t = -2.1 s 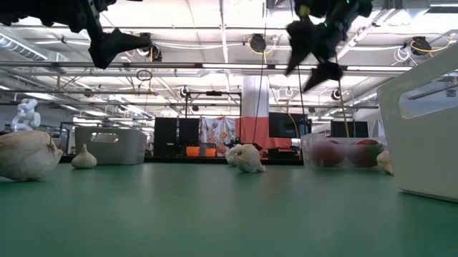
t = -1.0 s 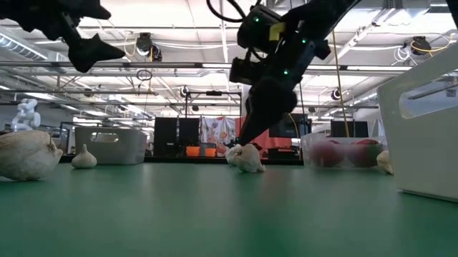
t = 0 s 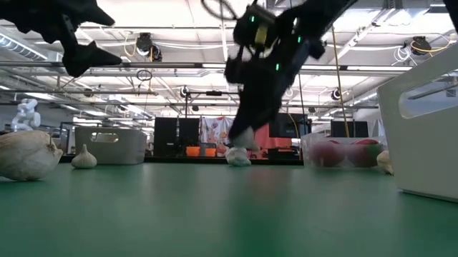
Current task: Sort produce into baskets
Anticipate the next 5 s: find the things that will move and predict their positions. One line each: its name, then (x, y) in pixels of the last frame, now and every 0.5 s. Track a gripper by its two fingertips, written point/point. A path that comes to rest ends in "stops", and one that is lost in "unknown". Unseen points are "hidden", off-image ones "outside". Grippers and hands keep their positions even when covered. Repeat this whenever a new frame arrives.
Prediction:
white garlic bulb: (244, 138) (301, 41) hidden hidden hidden hidden hidden hidden hidden hidden hidden
robot's left gripper: (121, 60)/(112, 22) (127, 64)/(132, 25) (130, 62)/(126, 21) (128, 58)/(118, 13) (127, 58)/(116, 13) (104, 64)/(98, 32) (84, 111)/(93, 102) (85, 140)/(97, 138) (80, 157)/(93, 158) (84, 157)/(93, 158) (85, 157)/(90, 157)
robot's right gripper: (232, 136)/(236, 139) (290, 32)/(285, 51) outside outside outside outside (405, 14)/(435, 53) (352, 9)/(378, 45) (352, 25)/(377, 55) (339, 36)/(362, 61) (335, 39)/(358, 63)

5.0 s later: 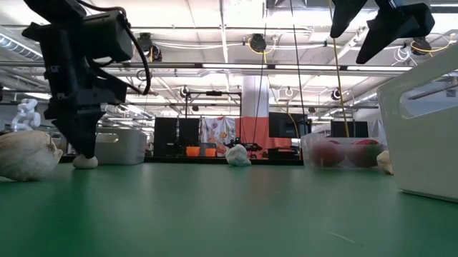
small pointed garlic bulb: (86, 159) (136, 117) (208, 29) hidden hidden hidden hidden hidden hidden hidden hidden
large papery garlic bulb: (26, 156) (26, 156) (26, 156) (26, 156) (26, 156) (26, 156) (26, 156) (26, 156) (26, 156) (29, 156) (44, 135)
robot's left gripper: (85, 157)/(90, 157) (133, 111)/(133, 111) (196, 23)/(196, 23) outside outside outside (207, 33)/outside (21, 75)/outside outside (1, 169)/outside outside
robot's right gripper: (335, 39)/(358, 63) (336, 31)/(361, 59) outside/(385, 26) outside outside outside outside outside outside stops

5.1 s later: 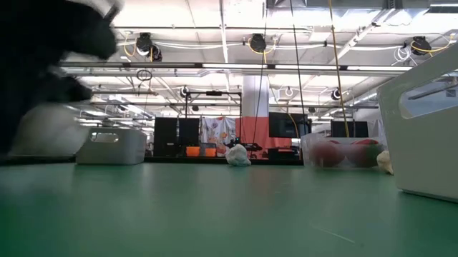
robot's left gripper: outside outside outside outside (455, 24)/outside (246, 20)/(249, 3) (151, 33)/(150, 23) (143, 66)/(147, 46) (145, 69)/(148, 49) stops
robot's right gripper: outside outside outside outside outside (379, 72)/(398, 73) (372, 122)/(393, 122) (373, 147)/(396, 147) (383, 167)/(409, 168) (395, 170)/(417, 171) (395, 167)/(407, 169)

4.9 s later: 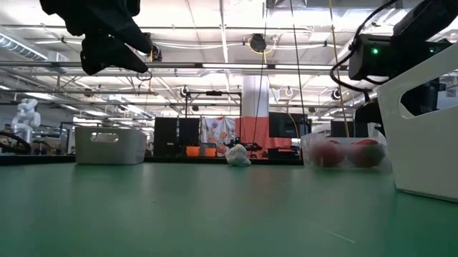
yellowish garlic bulb: hidden (359, 70) (414, 4) hidden hidden hidden hidden hidden hidden hidden hidden
white garlic bulb: (238, 156) (238, 156) (238, 156) (238, 156) (238, 156) (238, 156) (238, 156) (238, 154) (242, 145) (245, 136) (320, 93)
robot's left gripper: (145, 69)/(148, 50) (151, 71)/(153, 53) (184, 42)/(179, 23) (188, 37)/(179, 17) (177, 48)/(167, 27) (183, 62)/(179, 43) (190, 77)/(193, 61) (189, 81)/(193, 66) (185, 86)/(189, 71) (183, 74)/(185, 57) (166, 33)/(165, 14)
robot's right gripper: (401, 170)/(416, 172) (339, 80)/(349, 91) outside outside (434, 71)/outside (272, 82)/(288, 94) (239, 113)/(250, 122) (227, 146)/(238, 150) (234, 161)/(245, 163) (233, 141)/(243, 144) (235, 84)/(246, 93)

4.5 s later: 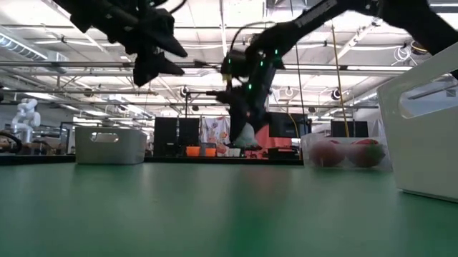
white garlic bulb: (245, 136) (320, 93) (396, 50) (441, 24) hidden hidden hidden hidden hidden hidden hidden
robot's left gripper: (183, 74)/(185, 57) (166, 33)/(165, 14) (149, 20)/outside (148, 18)/outside (154, 9)/outside outside outside (120, 23)/(118, 6) (132, 50)/(129, 32) (132, 54)/(129, 36) (132, 55)/(129, 36)
robot's right gripper: (233, 141)/(243, 144) (235, 84)/(246, 93) (326, 64)/(340, 72) outside outside outside/(404, 2) (369, 28)/(372, 51) (326, 79)/(326, 80) (316, 87)/(316, 87) (338, 101)/(338, 101) (346, 93)/(346, 93)

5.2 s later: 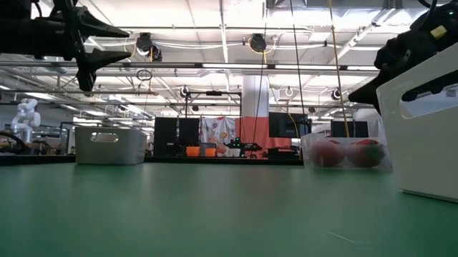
robot's left gripper: (132, 54)/(129, 36) (130, 65)/(128, 48) (122, 95)/(120, 86) stops
robot's right gripper: (348, 98)/(348, 98) (348, 107)/(348, 107) stops

